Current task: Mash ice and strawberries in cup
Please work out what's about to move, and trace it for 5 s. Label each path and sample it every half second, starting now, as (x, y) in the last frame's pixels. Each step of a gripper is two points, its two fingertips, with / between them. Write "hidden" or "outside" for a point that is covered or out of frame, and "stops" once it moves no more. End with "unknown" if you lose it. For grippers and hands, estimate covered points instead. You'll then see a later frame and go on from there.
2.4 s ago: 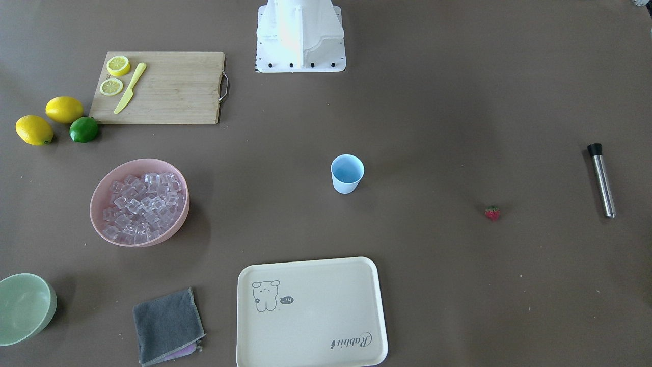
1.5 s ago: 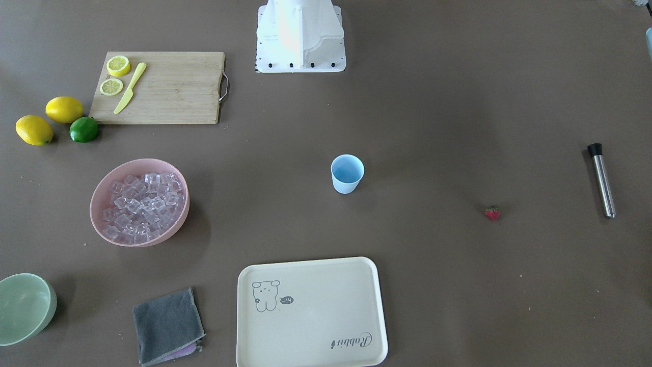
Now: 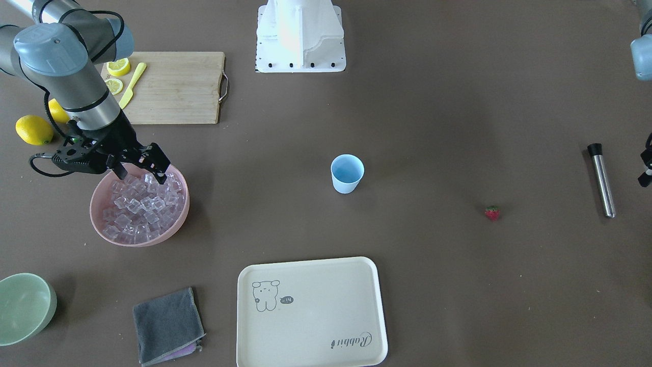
clear ice cube: (152, 180) (151, 180) (150, 180) (150, 180) (149, 178) (180, 170) (251, 162) (312, 164) (328, 170) (340, 176) (346, 179)
robot's right gripper: (162, 182)/(126, 177) (168, 181)/(133, 175) (167, 182)/(134, 176) (157, 184)/(144, 182) (151, 184)/(142, 183) (184, 176)/(173, 175) (274, 162)/(263, 162) (325, 171)/(314, 170) (345, 170)/(335, 171) (349, 171)/(337, 171) (342, 168)/(300, 170)

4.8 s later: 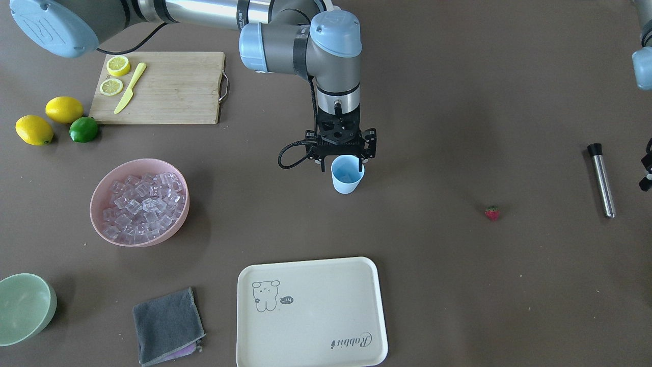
robot's right gripper: (356, 171)/(326, 171) (279, 162)/(234, 169) (188, 173)/(145, 187) (164, 192)/(122, 206) (163, 197)/(122, 211) (173, 195)/(133, 209) (177, 200)/(140, 213) (173, 202)/(143, 213) stops

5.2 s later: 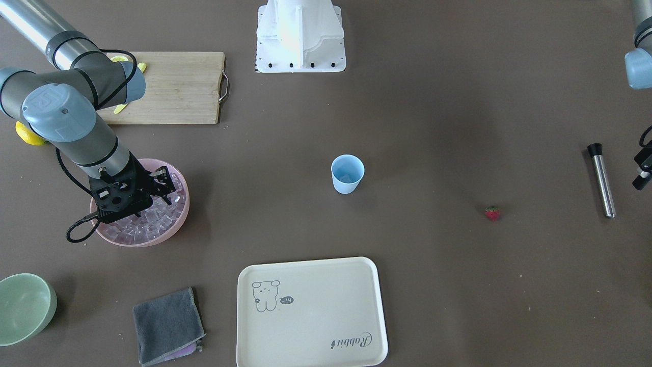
clear ice cube: (152, 205) (154, 208) (151, 203) (149, 198) (207, 180) (254, 175) (299, 171) (344, 167) (346, 169) (344, 171) (342, 173)
robot's left gripper: outside/(638, 188) outside/(637, 188) outside/(636, 188) outside/(636, 189) outside/(632, 189) outside/(627, 189) outside/(612, 195) outside/(609, 197) (648, 210)/(604, 197) (647, 210)/(602, 197) (575, 225)/(533, 212)
robot's right gripper: (169, 201)/(142, 212) (167, 204)/(146, 212) (164, 205)/(146, 212) (162, 197)/(143, 204) (217, 181)/(196, 185) (301, 174)/(282, 175) (350, 170)/(331, 170) (356, 174)/(338, 174) (359, 169)/(341, 169) (362, 168)/(334, 168) (330, 153)/(288, 157)

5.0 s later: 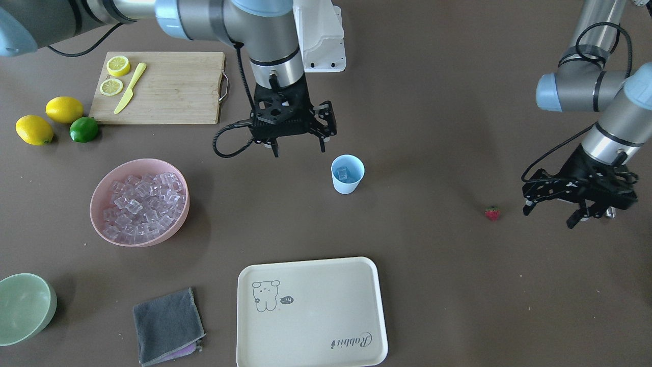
red strawberry: (492, 213) (492, 213) (492, 213) (491, 214) (488, 215) (484, 217) (463, 210) (428, 197) (382, 179) (348, 169) (346, 180)
robot's left gripper: (569, 225)/(527, 213) (515, 221)/(479, 212) (511, 217)/(475, 209) (509, 218)/(477, 211) (502, 218)/(482, 214) (497, 219)/(485, 217) (463, 215)/(449, 212) (392, 183)/(378, 181) (357, 171)/(344, 169) (359, 173)/(343, 170) (391, 173)/(353, 168)
robot's right gripper: (322, 152)/(280, 156) (156, 155)/(108, 166) (22, 147)/outside outside outside outside outside outside outside stops

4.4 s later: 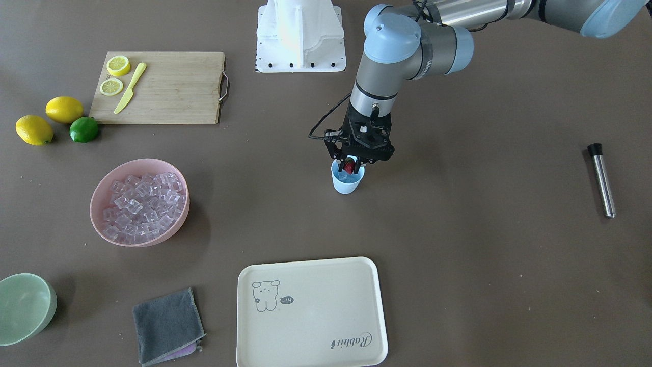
red strawberry: (348, 166) (347, 177) stops
steel muddler with black tip: (602, 180) (602, 180) (602, 180) (602, 180) (602, 180) (602, 181) (603, 182) (604, 183) (604, 192) (600, 213) (531, 201)
robot's left gripper: (355, 171)/(342, 170) (375, 171)/(338, 166) (492, 193)/(451, 185) (592, 205)/(553, 195) (613, 196)/(577, 189) (628, 191)/(592, 187) (626, 191)/(597, 187) (614, 192)/(603, 191) (623, 201)/(612, 199) (624, 226)/(612, 224) (560, 230)/(545, 228)

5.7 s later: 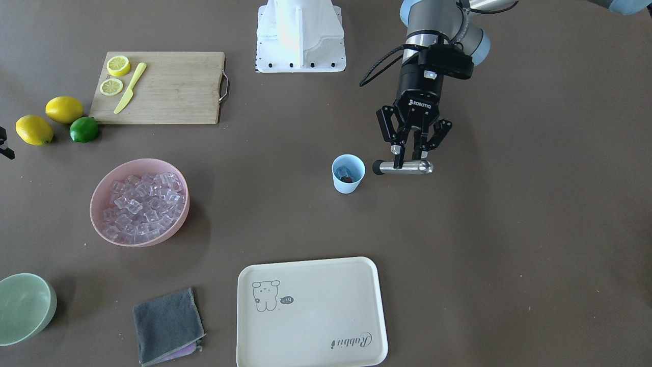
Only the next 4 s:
steel muddler with black tip: (402, 167) (386, 164) (370, 162) (355, 159) (356, 159) (357, 159) (357, 164) (386, 171) (458, 193)
robot's left gripper: (412, 172)/(398, 170) (372, 154)/(359, 151) (367, 158)/(354, 156) (364, 163)/(351, 161) (364, 155)/(351, 152) (366, 161)/(354, 158) (366, 168)/(354, 165) (368, 172)/(356, 168) (474, 212)/(461, 208)
robot's right gripper: (14, 156)/outside (21, 158)/outside (19, 155)/outside (15, 155)/outside (12, 155)/outside (11, 155)/outside (9, 153)/outside (4, 147)/outside (2, 145)/outside

